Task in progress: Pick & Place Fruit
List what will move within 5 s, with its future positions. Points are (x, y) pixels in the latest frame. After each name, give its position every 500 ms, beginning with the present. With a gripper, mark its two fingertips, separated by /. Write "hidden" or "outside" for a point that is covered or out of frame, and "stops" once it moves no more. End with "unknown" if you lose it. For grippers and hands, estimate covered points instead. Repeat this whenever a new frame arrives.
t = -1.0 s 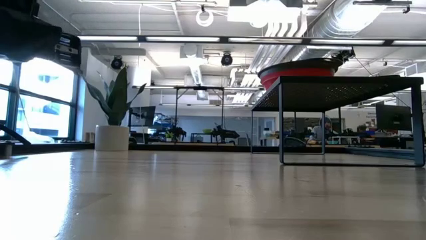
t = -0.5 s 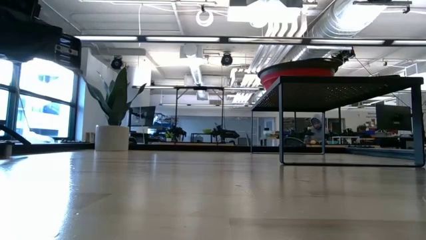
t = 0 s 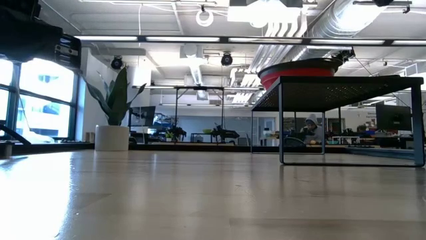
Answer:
robot's right gripper: outside outside outside outside outside (356, 11)/(356, 11) (354, 21)/(354, 21) (357, 47)/(357, 47) (349, 54)/(349, 54) stops

